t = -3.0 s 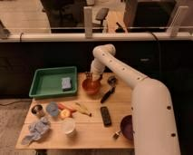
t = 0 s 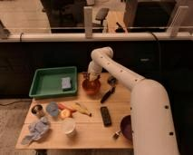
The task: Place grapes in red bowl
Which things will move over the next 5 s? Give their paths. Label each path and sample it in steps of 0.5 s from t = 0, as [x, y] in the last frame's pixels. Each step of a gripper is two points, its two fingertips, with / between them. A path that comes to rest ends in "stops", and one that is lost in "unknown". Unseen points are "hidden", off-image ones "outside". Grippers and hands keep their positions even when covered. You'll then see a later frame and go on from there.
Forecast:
bunch of dark grapes: [91, 77] [90, 77] [90, 77] [92, 78] [94, 83] [93, 85] stops
robot's right gripper: [89, 79]/[87, 75] [89, 79]/[87, 75] [88, 79]/[87, 75] [92, 82]/[87, 70] [93, 83]/[87, 68] stops

